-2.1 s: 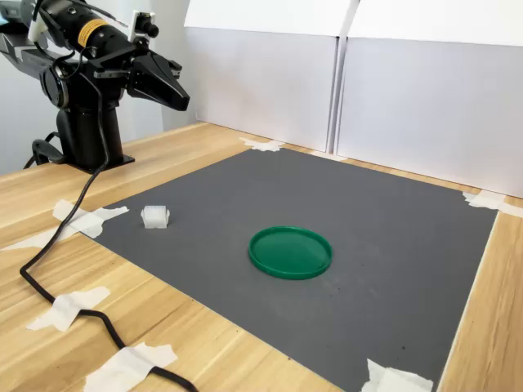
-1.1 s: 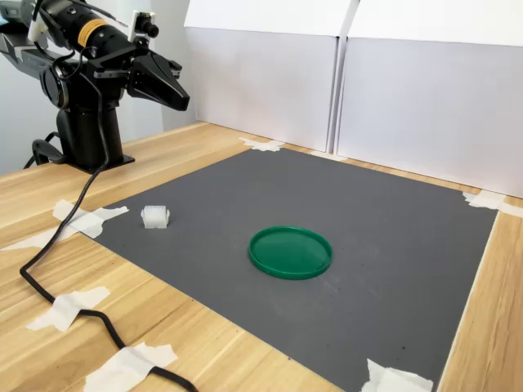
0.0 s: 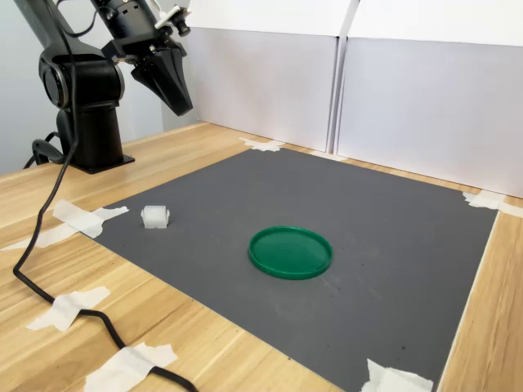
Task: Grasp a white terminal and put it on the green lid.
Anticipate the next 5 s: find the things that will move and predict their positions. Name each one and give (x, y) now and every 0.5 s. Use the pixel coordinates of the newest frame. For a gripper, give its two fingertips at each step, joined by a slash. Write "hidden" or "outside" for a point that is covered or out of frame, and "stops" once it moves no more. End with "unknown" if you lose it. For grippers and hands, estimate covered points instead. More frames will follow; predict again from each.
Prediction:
gripper: (186, 113)/(186, 113) (184, 95)/(184, 95) (179, 94)/(179, 94) (183, 102)/(183, 102) (140, 113)/(139, 114) (158, 104)/(140, 117) (145, 118)/(123, 139) (130, 127)/(101, 149) (129, 137)/(112, 161) (145, 146)/(130, 170) (152, 170)/(138, 195)

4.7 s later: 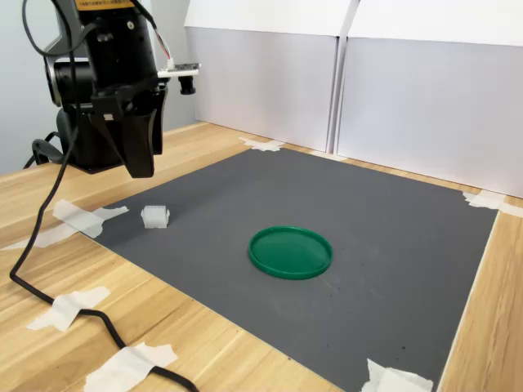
white terminal block: (155, 216) (155, 216) (155, 216) (155, 216) (155, 216) (155, 216) (154, 214) (160, 185) (191, 155) (244, 180) (282, 207)
gripper: (153, 152)/(141, 176) (152, 173)/(139, 199) (150, 173)/(140, 201) (152, 192)/(145, 219) (154, 200)/(145, 230) (154, 204)/(146, 230) (152, 214)/(149, 224) (149, 190)/(147, 194) (188, 129)/(185, 132) (237, 150)/(235, 154) (280, 204)/(281, 209)

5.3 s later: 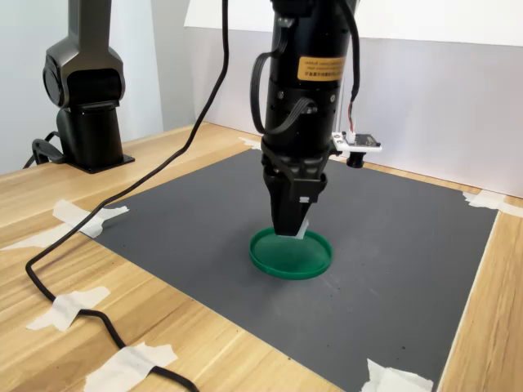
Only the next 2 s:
white terminal block: (292, 225) (284, 249) stops
gripper: (284, 223)/(284, 229) (279, 206)/(285, 243) (297, 114)/(301, 123) (262, 58)/(262, 58) (214, 75)/(214, 75)

